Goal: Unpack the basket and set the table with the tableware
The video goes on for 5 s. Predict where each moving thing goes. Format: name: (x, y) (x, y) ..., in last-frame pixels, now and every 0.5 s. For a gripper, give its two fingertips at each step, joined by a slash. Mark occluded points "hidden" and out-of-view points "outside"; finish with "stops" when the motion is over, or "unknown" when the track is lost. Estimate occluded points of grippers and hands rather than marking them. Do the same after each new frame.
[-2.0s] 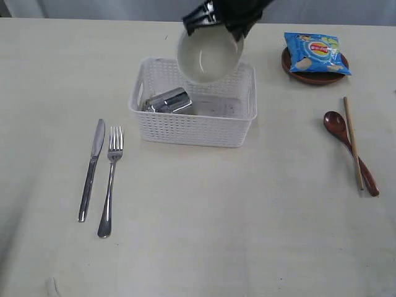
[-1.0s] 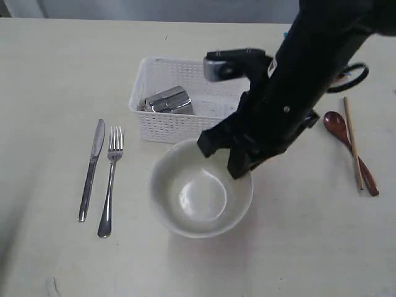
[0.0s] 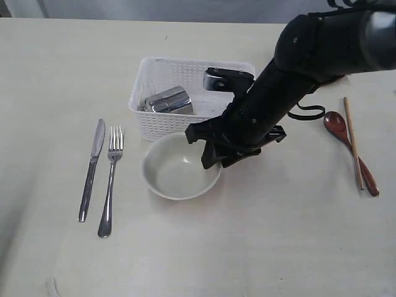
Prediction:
steel cup: (168, 103) (168, 103) (168, 103) (168, 103) (172, 94) (177, 83) (182, 72) (136, 60) (99, 74) (117, 81) (119, 87)
white plastic basket: (194, 102) (194, 102) (194, 102) (194, 102) (194, 102) (194, 102) (194, 102) (194, 102) (194, 102) (195, 102) (202, 101)
robot's right gripper: (204, 165)/(222, 164) (188, 66)/(215, 67) (168, 57)/(190, 57) (179, 69)/(199, 75) (173, 97)/(192, 102) (165, 95)/(178, 99) (172, 75)/(175, 76) (129, 23)/(132, 22) (80, 80)/(83, 78) (107, 81)/(109, 79) (107, 84)/(109, 82)

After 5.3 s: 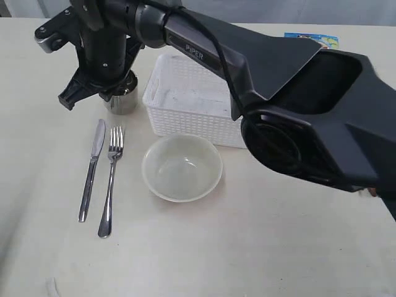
steel cup: (120, 90) (116, 86) (118, 89) (117, 90) (111, 92) stops
robot's right gripper: (106, 97)/(108, 95) (102, 93)/(104, 91) (105, 98)/(107, 96) (100, 101)/(110, 91) (94, 87)/(108, 73) outside (295, 7)/(295, 7) (345, 61)/(345, 61) (300, 64)/(300, 64) (261, 54)/(282, 51) (227, 62)/(240, 52)

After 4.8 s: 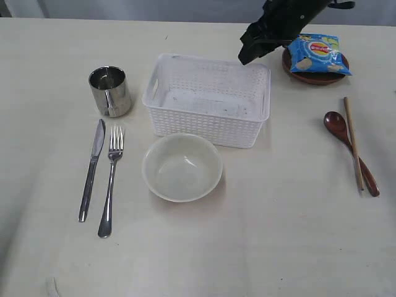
white plastic basket: (206, 100) (206, 100) (210, 63) (328, 5) (391, 17) (383, 43) (354, 45) (311, 44) (281, 47) (265, 50) (271, 53)
blue chip bag: (316, 54) (316, 54) (316, 54) (316, 54) (316, 54) (312, 54) (285, 52) (242, 51) (211, 53) (194, 54) (194, 54)
brown wooden plate: (315, 64) (315, 64) (315, 64) (315, 64) (315, 64) (311, 64) (285, 62) (242, 62) (212, 65) (195, 66) (194, 66)
wooden chopstick: hidden hidden hidden hidden hidden hidden hidden (380, 123) (368, 126) stops
robot's right gripper: (240, 62)/(255, 55) (220, 71)/(230, 63) (236, 39)/(236, 38) outside outside outside (380, 44)/(381, 44) (334, 42)/(335, 42) (300, 46)/(301, 46) (289, 50)/(290, 50) (302, 55)/(303, 55)

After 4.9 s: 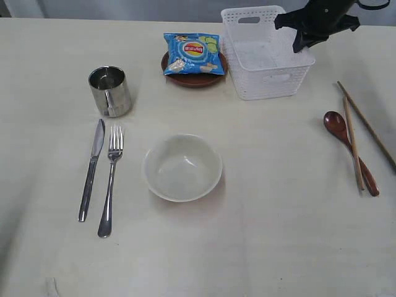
white plastic basket: (267, 53) (285, 53) (289, 56) (289, 58) stops
wooden chopstick: (354, 144) (354, 144) (354, 144) (354, 144) (354, 144) (354, 144) (354, 144) (354, 144) (354, 144) (361, 147) (368, 142)
robot's right gripper: (297, 54)/(298, 54) (311, 47)/(313, 48) (317, 62)/(318, 62) (316, 56)/(326, 57) outside/(307, 4) outside (348, 74)/(348, 74) (380, 130)/(381, 130) (352, 147)/(375, 148) (336, 169)/(352, 170) (354, 163)/(370, 163)

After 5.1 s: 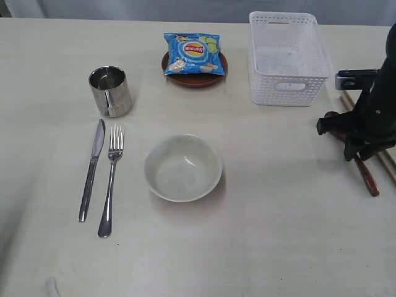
dark wooden spoon: (351, 152) (349, 153) (289, 125) (218, 102) (224, 158) (215, 171) (205, 174) (206, 177) stops
wooden chopstick: (369, 141) (368, 138) (368, 138) (368, 138) (368, 138) (368, 138) (368, 138) (368, 138) (368, 138) (369, 138) (367, 134)
robot's right gripper: (349, 160)/(364, 160) (349, 164)/(356, 164) (301, 129)/(307, 129) (209, 115)/(215, 110) (227, 174)/(232, 169) (218, 193)/(223, 188) (205, 188)/(219, 173) (214, 132)/(235, 114) (369, 85)/outside (352, 135)/(374, 137) (344, 132)/(365, 133)

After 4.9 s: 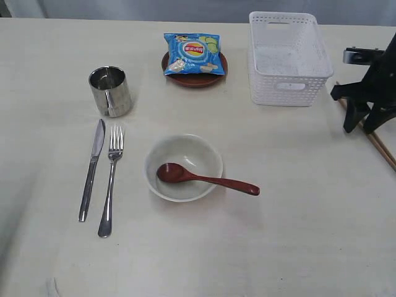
wooden chopstick: (367, 134) (366, 133) (366, 132) (365, 134) (367, 142) (366, 144) (348, 104) (229, 141) (178, 168) (186, 182) (187, 181)
wooden chopstick: (368, 126) (368, 126) (371, 126) (379, 124) stops
robot's right gripper: (344, 132)/(366, 134) (344, 124)/(365, 125) (346, 130)/(367, 132) (354, 133)/(362, 134) (355, 139)/(364, 138) (362, 140)/(365, 140) (346, 72)/(349, 72) (203, 114)/(207, 114) (169, 151)/(173, 151) (180, 172)/(187, 171) (168, 146)/(191, 144)

